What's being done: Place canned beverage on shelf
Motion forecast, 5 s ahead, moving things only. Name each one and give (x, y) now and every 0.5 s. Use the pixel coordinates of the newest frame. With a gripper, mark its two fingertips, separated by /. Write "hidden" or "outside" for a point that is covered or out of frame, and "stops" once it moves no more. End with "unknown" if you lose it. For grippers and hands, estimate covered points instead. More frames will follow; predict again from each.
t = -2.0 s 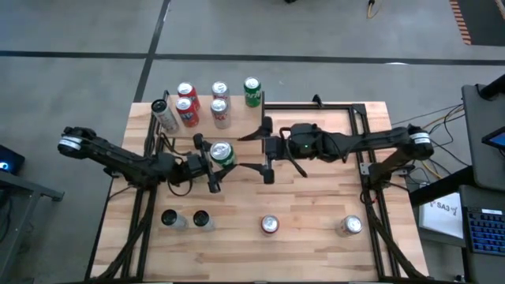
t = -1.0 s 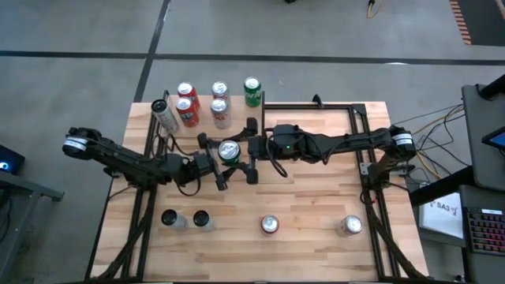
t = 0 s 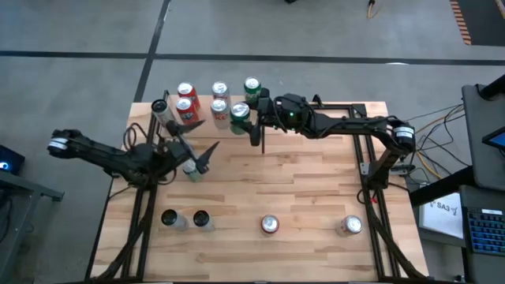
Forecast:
green soda can: (241, 118) (247, 118) (251, 117) stops
robot's left gripper: (204, 122)/(218, 141) (193, 118)/(207, 137) (193, 118)/(207, 137) (187, 114)/(202, 134) (177, 110)/(194, 129) (177, 110)/(194, 129) (178, 110)/(194, 129) (177, 110)/(193, 129) stops
robot's right gripper: (232, 118)/(236, 104) (239, 118)/(243, 104) (243, 116)/(248, 103) stops

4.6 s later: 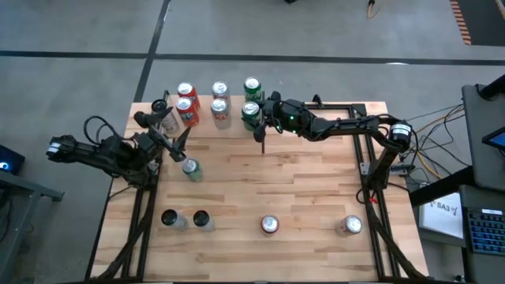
robot's right gripper: (242, 116)/(248, 104) (241, 118)/(250, 102) (242, 110)/(251, 93) (240, 132)/(246, 115) (245, 134)/(246, 133) (250, 124)/(250, 124) (251, 121)/(251, 120) (250, 120)/(250, 120) (250, 118)/(250, 118) (251, 115)/(251, 114) (252, 114)/(252, 113)

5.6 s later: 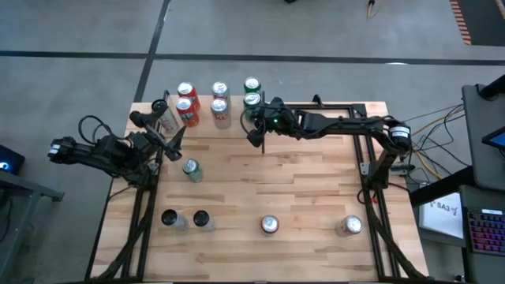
robot's left gripper: (168, 108)/(185, 125) (168, 108)/(185, 125) (168, 108)/(185, 125) (168, 108)/(185, 125) (177, 114)/(192, 135) (201, 122)/(212, 144) (215, 146)/(220, 169) (209, 179)/(204, 203) (202, 196)/(198, 219) (201, 208)/(197, 232) (203, 207)/(199, 229)
robot's right gripper: (250, 118)/(250, 117) (250, 115)/(250, 115) (251, 114)/(251, 114) (249, 118)/(249, 117) (246, 131)/(246, 130) (260, 155)/(260, 154) (274, 177)/(275, 176) (281, 187)/(281, 186) (285, 189)/(285, 189) (285, 191)/(285, 190) (286, 199)/(286, 198)

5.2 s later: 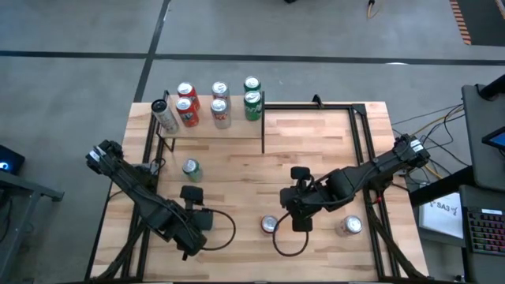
robot's left gripper: (203, 206)/(199, 228) (203, 207)/(200, 228) (201, 205)/(198, 225) (204, 208)/(201, 227) (205, 210)/(202, 225) (210, 213)/(205, 228) (218, 209)/(212, 223) (230, 210)/(222, 221) stops
robot's right gripper: (285, 201)/(285, 200) (285, 200)/(285, 200) (285, 200)/(285, 200) (285, 201)/(284, 200) (284, 201)/(284, 201) (273, 206)/(273, 206) (253, 214)/(253, 213) (253, 214)/(253, 213) (249, 214)/(247, 205) (245, 219)/(242, 199) (242, 221)/(237, 201)

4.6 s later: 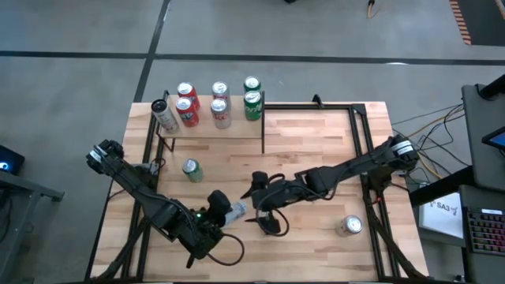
silver can with black lid: (231, 214) (231, 214) (232, 215) (234, 215) (233, 213) (229, 201) (228, 189) (226, 177) (230, 151) (235, 126) (241, 121)
robot's left gripper: (231, 209)/(222, 220) (231, 209)/(223, 220) (233, 209)/(224, 219) (238, 208)/(229, 218) (239, 206)/(229, 217) (228, 185)/(221, 202) (209, 160)/(212, 183) (199, 151)/(207, 174) (180, 121)/(193, 143) (172, 117)/(186, 137) (175, 121)/(188, 142)
robot's right gripper: (245, 221)/(241, 200) (242, 222)/(236, 202) (239, 224)/(232, 205) (239, 225)/(231, 207) (237, 222)/(232, 209) (234, 210)/(229, 197) (236, 209)/(229, 196) (228, 194)/(225, 180) (222, 149)/(227, 136) (229, 133)/(233, 122) (234, 126)/(241, 116)

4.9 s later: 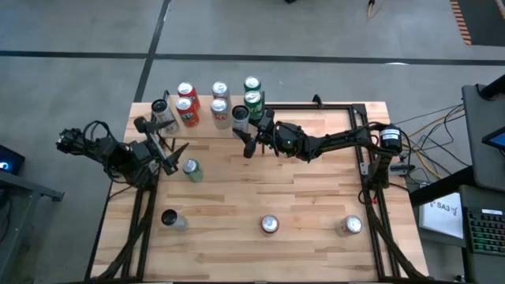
robot's right gripper: (233, 127)/(240, 117) (233, 127)/(240, 118) (234, 126)/(242, 117) (235, 127)/(242, 117) (235, 126)/(244, 117) (235, 127)/(244, 116) (235, 126)/(245, 114) (236, 123)/(246, 111) (237, 120)/(248, 107) (240, 118)/(251, 104) (249, 124)/(256, 112)

